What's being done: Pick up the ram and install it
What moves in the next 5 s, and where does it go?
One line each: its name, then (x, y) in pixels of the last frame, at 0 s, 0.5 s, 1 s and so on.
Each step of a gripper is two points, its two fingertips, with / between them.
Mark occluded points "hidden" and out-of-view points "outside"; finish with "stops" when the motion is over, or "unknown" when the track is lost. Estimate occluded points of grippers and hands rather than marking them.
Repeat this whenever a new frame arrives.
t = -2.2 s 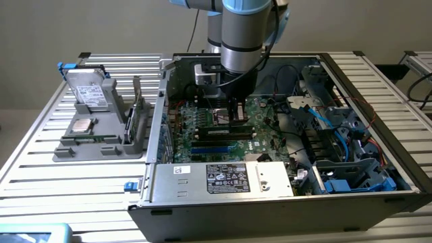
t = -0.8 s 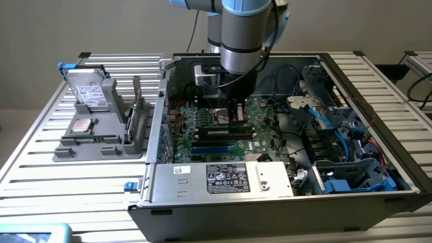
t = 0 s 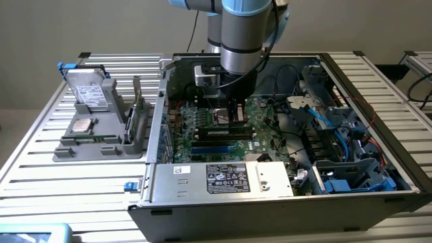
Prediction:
gripper: (232, 130)/(233, 131) (233, 130)/(233, 131) (233, 131)/(233, 132) (233, 131)/(233, 132) (232, 130)/(233, 132) (232, 127)/(234, 132) (235, 125)/(236, 130) (240, 124)/(241, 129) stops

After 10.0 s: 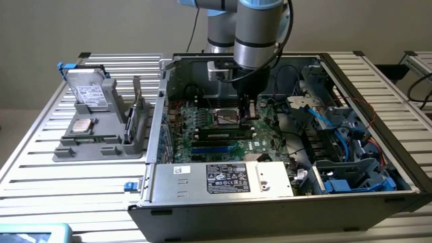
gripper: (243, 129)/(243, 129) (243, 129)/(243, 130) (243, 130)/(243, 130) (243, 130)/(243, 130) (243, 130)/(243, 131) (243, 131)/(243, 131) (243, 131)/(243, 131) (243, 130)/(243, 130) (238, 128)/(238, 128) (229, 128)/(229, 128) (221, 128)/(221, 128)

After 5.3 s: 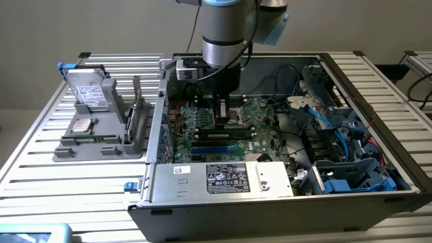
gripper: (219, 129)/(219, 129) (219, 129)/(219, 130) (218, 130)/(218, 130) (218, 130)/(218, 130) (218, 130)/(218, 130) (218, 130)/(218, 130) (218, 130)/(218, 131) (218, 131)/(218, 131) (219, 128)/(219, 128) (223, 125)/(223, 125) (228, 123)/(228, 124)

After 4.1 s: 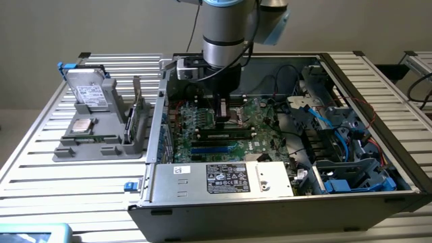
gripper: (220, 127)/(220, 127) (224, 124)/(224, 124) (228, 123)/(229, 123) stops

